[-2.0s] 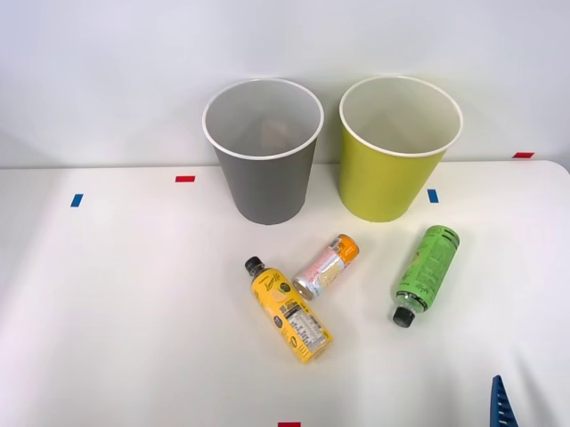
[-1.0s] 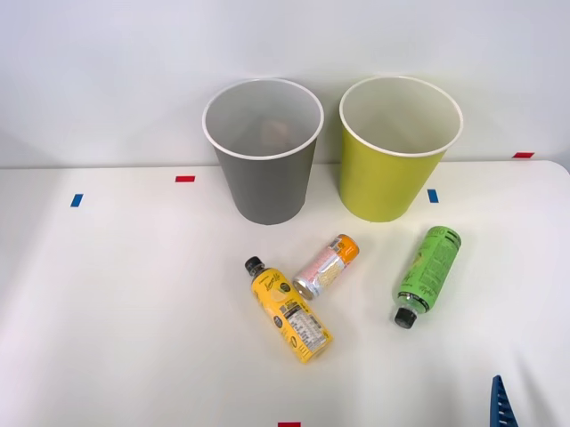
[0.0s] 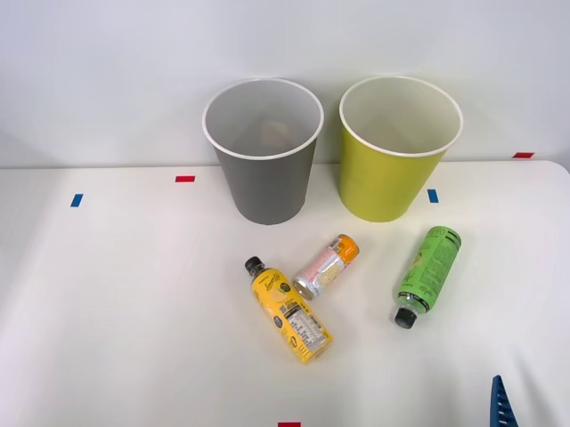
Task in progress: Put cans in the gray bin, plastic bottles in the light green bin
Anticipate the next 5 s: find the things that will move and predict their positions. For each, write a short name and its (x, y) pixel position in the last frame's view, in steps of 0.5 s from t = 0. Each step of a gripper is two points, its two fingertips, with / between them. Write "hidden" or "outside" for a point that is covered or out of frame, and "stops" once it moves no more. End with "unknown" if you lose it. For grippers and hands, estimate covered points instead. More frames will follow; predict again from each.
robot's right gripper: (502, 382)/outside (502, 382)/outside (502, 382)/outside (503, 384)/outside (499, 350)/(568, 377) (476, 295)/(534, 331) (451, 247)/(498, 283) (444, 242)/(487, 284) (441, 240)/(485, 280) (428, 234)/(469, 271) (418, 236)/(458, 272)

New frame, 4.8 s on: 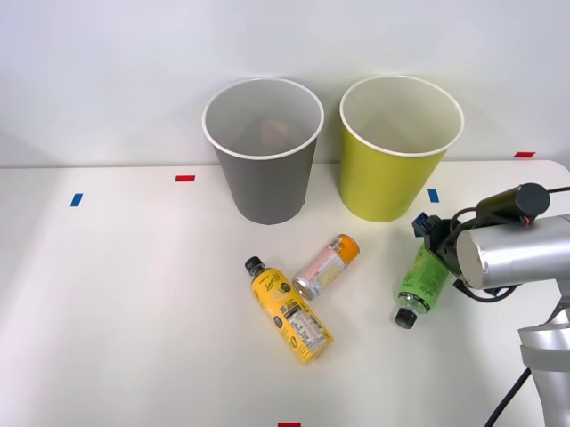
green plastic bottle: (429, 275) (429, 275) (435, 277) (440, 280) (473, 269) (480, 221) (465, 119) (440, 49) (417, 39) (404, 59) (389, 132)
robot's right gripper: (422, 236)/(463, 273) (416, 237)/(456, 273) (431, 250)/(443, 260) (439, 254)/(447, 258) (466, 239)/(476, 242) (468, 188)/(479, 189) (457, 72)/(466, 74) outside outside outside outside

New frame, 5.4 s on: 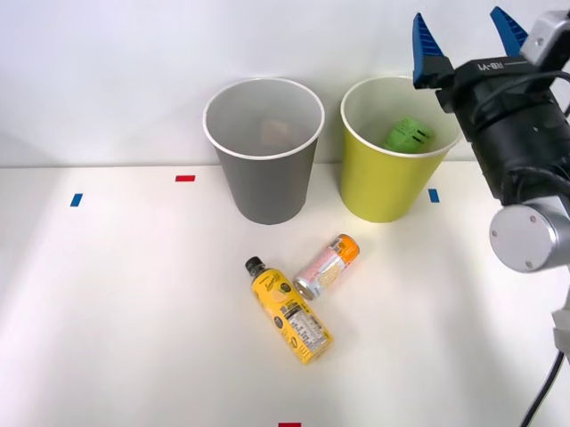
robot's right gripper: (424, 19)/(495, 13) (507, 99)/outside (558, 224)/outside outside (548, 292)/outside (509, 358)/outside (469, 424)/(550, 424) outside stops

